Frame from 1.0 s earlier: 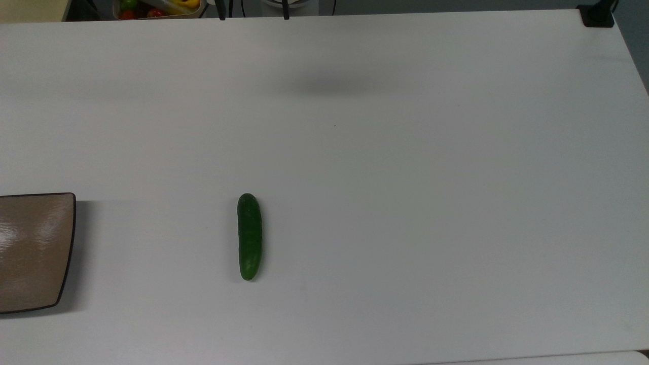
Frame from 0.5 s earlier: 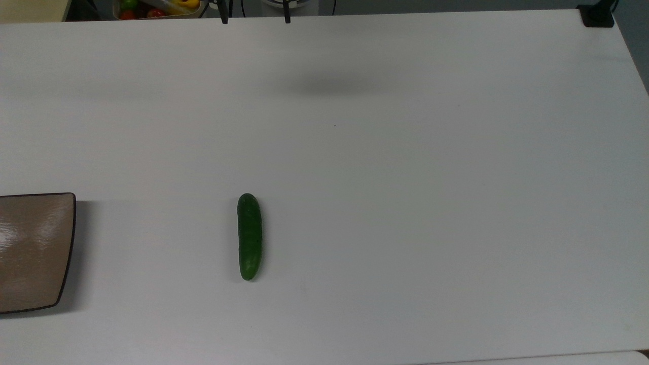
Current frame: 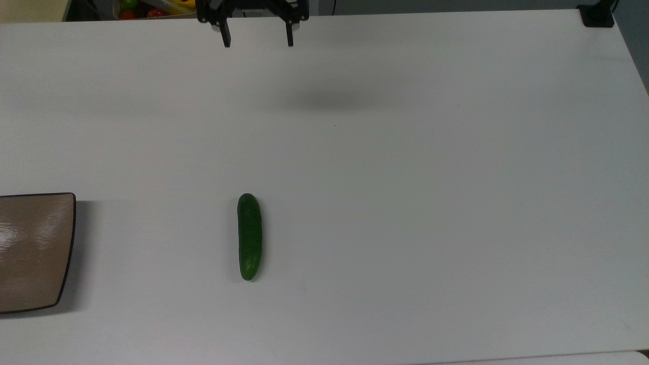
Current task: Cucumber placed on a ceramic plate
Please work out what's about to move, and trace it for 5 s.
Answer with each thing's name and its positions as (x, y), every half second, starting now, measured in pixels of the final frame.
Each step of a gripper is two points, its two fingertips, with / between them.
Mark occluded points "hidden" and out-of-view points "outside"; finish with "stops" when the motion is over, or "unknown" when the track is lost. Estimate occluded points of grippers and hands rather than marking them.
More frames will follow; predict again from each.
green cucumber: (249, 236) (249, 236) (249, 236) (249, 236) (249, 236) (249, 236) (248, 237) (245, 235) (204, 224) (145, 213) (94, 213)
gripper: (230, 45)/(287, 43) (227, 106)/(283, 105) (228, 174)/(281, 175) (225, 219)/(276, 222) (226, 238)/(275, 240) (228, 240)/(274, 242) (236, 244)/(261, 244) (234, 243)/(257, 243) (194, 228)/(218, 231) (135, 213)/(159, 218) (87, 215)/(112, 219)

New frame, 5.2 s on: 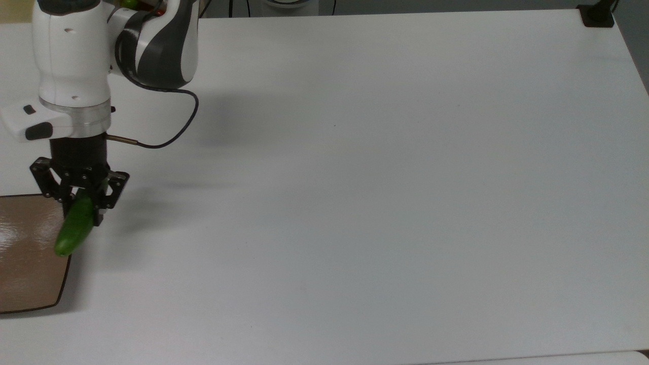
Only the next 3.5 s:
green cucumber: (79, 215) (32, 220) (13, 230) (22, 239) (23, 245) (26, 251) stops
gripper: (70, 219)/(96, 223) (25, 225)/(52, 231) (2, 235)/(30, 240) (11, 245)/(38, 250) (6, 243)/(43, 249) outside/(45, 245) outside/(27, 180) (95, 46)/(157, 49)

